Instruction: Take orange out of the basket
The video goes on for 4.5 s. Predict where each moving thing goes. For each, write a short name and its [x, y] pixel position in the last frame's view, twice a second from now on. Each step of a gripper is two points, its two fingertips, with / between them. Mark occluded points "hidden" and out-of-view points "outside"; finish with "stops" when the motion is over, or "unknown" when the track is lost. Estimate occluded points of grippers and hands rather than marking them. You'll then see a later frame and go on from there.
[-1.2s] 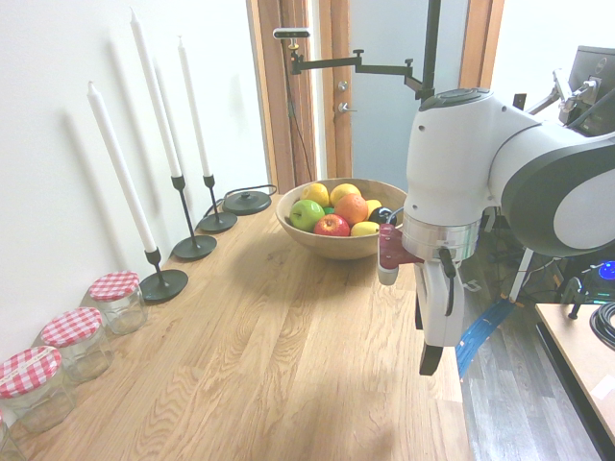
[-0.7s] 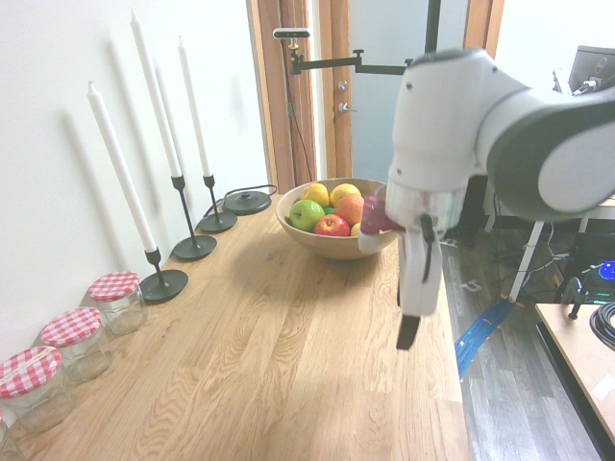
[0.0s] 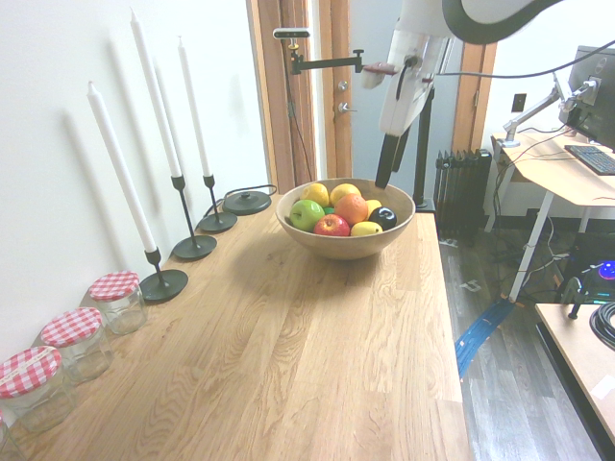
orange: [351, 209] [351, 209] [350, 209] [350, 210] [351, 210] [344, 198] [333, 177] [313, 180] [313, 254] [327, 309]
gripper: [392, 169]/[382, 184] [383, 166]/[370, 177] [375, 193]/[361, 204] [365, 196]/[352, 208] [349, 198]/[335, 210] [351, 201]/[339, 210] [346, 177]/[335, 183] [309, 152]/[298, 161] [300, 237]/[292, 258] [319, 290]/[313, 314]

